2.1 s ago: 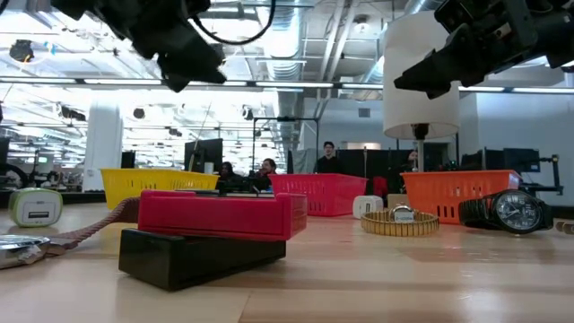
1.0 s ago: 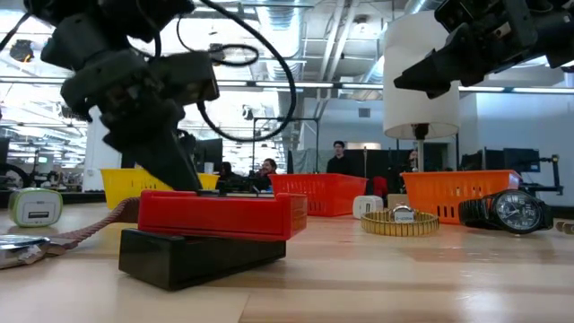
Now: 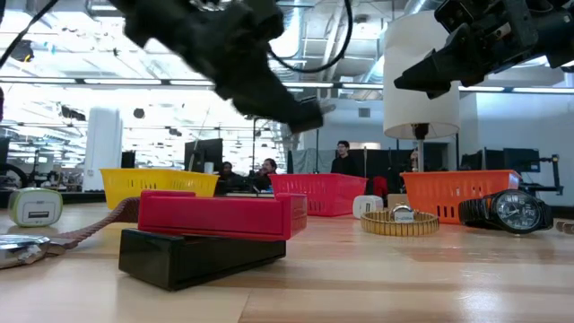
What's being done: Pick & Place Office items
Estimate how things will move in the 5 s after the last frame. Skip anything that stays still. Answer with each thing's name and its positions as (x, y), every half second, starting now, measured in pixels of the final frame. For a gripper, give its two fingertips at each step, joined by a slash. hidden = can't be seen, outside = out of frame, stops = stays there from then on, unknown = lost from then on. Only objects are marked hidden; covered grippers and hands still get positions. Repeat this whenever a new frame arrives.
black wall charger: (308, 115) (311, 153) (313, 173) hidden hidden hidden hidden hidden hidden hidden hidden
robot's left gripper: (303, 124)/(304, 118) (306, 146)/(310, 144) (306, 183)/(310, 185) (304, 174)/(310, 175) (306, 173)/(313, 173) (314, 122)/(320, 118) (276, 61)/(276, 52) (265, 59)/(263, 50) (251, 85)/(249, 77) stops
robot's right gripper: (402, 76)/(394, 83) (402, 76)/(394, 83) (402, 76)/(394, 83) (402, 76)/(394, 83) (401, 75)/(395, 85) (399, 61)/(392, 72) (372, 51)/(357, 72) (288, 30)/(280, 66) (205, 29)/(217, 88) (207, 151)/(230, 175) (210, 184)/(234, 197)

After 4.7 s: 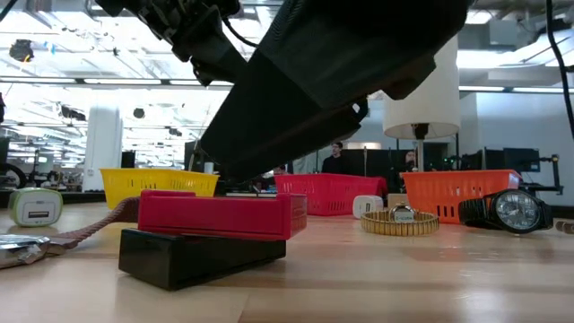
red rectangular case: (222, 215) (222, 214) (222, 214) (214, 212) (224, 211) (275, 198) (307, 195) (278, 203) (302, 215) (350, 231) (352, 231)
black rectangular case: (202, 255) (201, 254) (201, 253) (199, 253) (196, 251) (260, 242) (305, 231) (270, 233) (238, 233) (210, 234) (209, 234)
robot's right gripper: (210, 155)/(231, 177) (218, 194)/(240, 200) (225, 218)/(246, 220) (235, 233)/(248, 231) (244, 233)/(248, 228) (334, 159)/(318, 159) (328, 201)/(321, 195) (287, 226)/(289, 218) (288, 239)/(290, 225) (300, 224)/(300, 216) (340, 237)/(330, 226)

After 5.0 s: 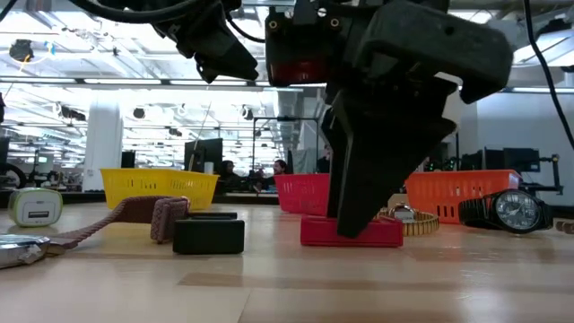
red rectangular case: (352, 231) (353, 231) (355, 231) (370, 217) (409, 122) (462, 90) (481, 146) hidden hidden hidden hidden
robot's left gripper: (256, 77)/(255, 68) (256, 76)/(255, 68) (257, 76)/(255, 67) (257, 76)/(255, 67) (257, 76)/(256, 67) (258, 75)/(256, 66) (260, 72)/(258, 63) (262, 69)/(261, 59) (257, 57)/(254, 45) (219, 106)/(214, 88) (191, 183)/(178, 166)
robot's right gripper: (340, 237)/(330, 226) (343, 236)/(337, 231) (342, 248)/(331, 236) (341, 252)/(334, 244) (394, 97)/(384, 106) (457, 80)/(446, 86) (482, 175)/(477, 173) (458, 178)/(454, 176) (448, 175)/(447, 173) (423, 159)/(425, 161) (415, 153)/(417, 156)

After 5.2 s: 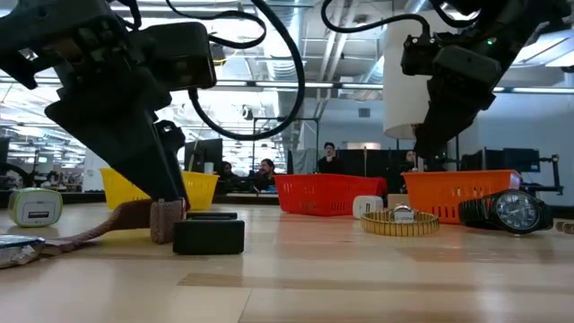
watch with brown woven strap: (80, 235) (71, 235) (89, 206) (187, 90) (200, 112) (187, 155) (175, 172) (169, 181) stops
robot's left gripper: (184, 211)/(170, 202) (159, 222)/(142, 222) (167, 210)/(166, 210) (228, 42)/(228, 42) (212, 88)/(212, 88) (196, 136)/(196, 136) (190, 154)/(191, 155) (172, 160)/(176, 163) (177, 142)/(180, 144) (145, 110)/(134, 101) (83, 146)/(47, 140)
robot's right gripper: (415, 153)/(417, 156) (414, 152)/(416, 156) (414, 152)/(416, 156) (411, 150)/(414, 154) (410, 149)/(413, 154) (411, 150)/(413, 154) (411, 150)/(413, 154) (411, 150)/(413, 154) (411, 150)/(413, 154) (409, 149)/(412, 154) (406, 146)/(409, 152)

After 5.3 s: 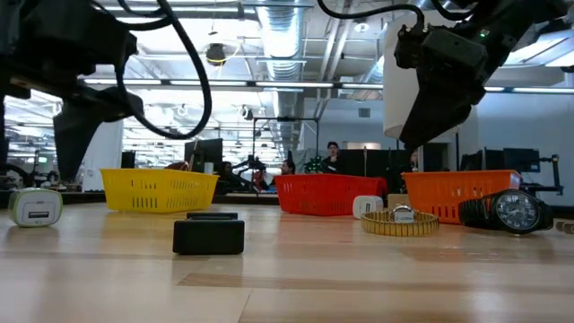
green and white USB charger: (36, 207) (36, 207) (122, 174) (209, 141) (295, 108) (313, 147) hidden hidden hidden hidden hidden
robot's left gripper: (68, 180)/(0, 177) (61, 217)/outside (52, 219)/(9, 224) (212, 162)/(195, 164) (298, 121)/(299, 120) (322, 146)/(328, 147) (315, 172)/(323, 175) (314, 154)/(323, 156) (261, 71)/(260, 64) (203, 92)/(199, 83) (206, 84)/(201, 74)
robot's right gripper: (401, 142)/(405, 149) (401, 142)/(405, 149) (401, 142)/(405, 149) (401, 142)/(405, 149) (407, 144)/(406, 149) (375, 127)/(378, 134) (376, 127)/(378, 134) (376, 127)/(378, 134) (364, 101)/(367, 115) (339, 40)/(342, 68) (269, 20)/(279, 58)

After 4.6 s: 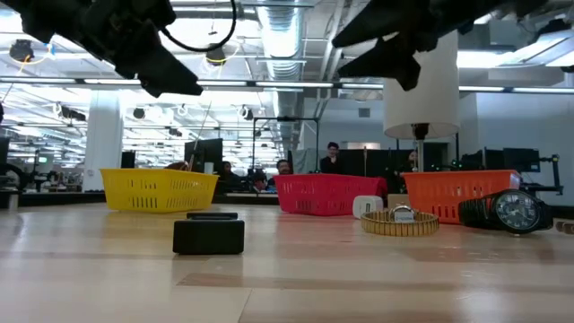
black rectangular case: (209, 234) (209, 234) (209, 234) (209, 234) (209, 234) (215, 234) (220, 233) (223, 233) (235, 224) (314, 149) (407, 106)
robot's left gripper: (202, 91)/(197, 82) (206, 84)/(201, 74) stops
robot's right gripper: (334, 43)/(338, 71) (254, 27)/(269, 65) (220, 93)/(263, 128) (176, 166)/(244, 193) (183, 170)/(246, 191) (185, 225)/(249, 238) (185, 241)/(245, 249) (190, 241)/(238, 247) (213, 233)/(238, 234) (312, 158)/(320, 161) (391, 89)/(395, 89)

